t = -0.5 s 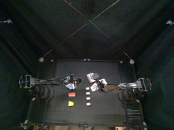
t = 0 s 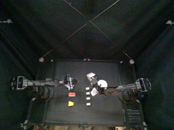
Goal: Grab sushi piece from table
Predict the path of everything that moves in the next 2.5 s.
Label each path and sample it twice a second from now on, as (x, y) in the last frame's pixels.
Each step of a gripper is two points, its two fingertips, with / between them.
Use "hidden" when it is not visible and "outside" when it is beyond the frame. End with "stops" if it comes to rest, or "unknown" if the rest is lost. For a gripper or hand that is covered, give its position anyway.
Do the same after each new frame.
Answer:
left gripper: (77, 81)/(77, 82) (76, 81)/(76, 82) (75, 82)/(75, 83) (73, 84)/(73, 85) stops
right gripper: (90, 86)/(96, 81) (89, 90)/(93, 84) (88, 91)/(91, 85) (87, 91)/(89, 86) stops

